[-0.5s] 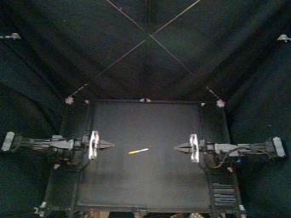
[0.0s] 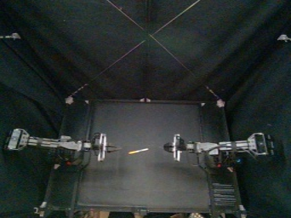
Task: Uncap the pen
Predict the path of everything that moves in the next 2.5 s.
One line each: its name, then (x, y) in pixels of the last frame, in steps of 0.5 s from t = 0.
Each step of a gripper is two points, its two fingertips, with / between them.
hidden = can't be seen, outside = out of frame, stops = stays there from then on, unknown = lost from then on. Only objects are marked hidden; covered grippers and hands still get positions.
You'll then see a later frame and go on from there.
robot's left gripper: (121, 148)/(120, 153) (121, 147)/(120, 153) (121, 147)/(120, 154) (126, 144)/(126, 155) (131, 144)/(132, 154) (132, 146)/(132, 152)
robot's right gripper: (159, 152)/(159, 151) (148, 156)/(148, 146) (148, 156)/(149, 148) (148, 153)/(148, 148) stops

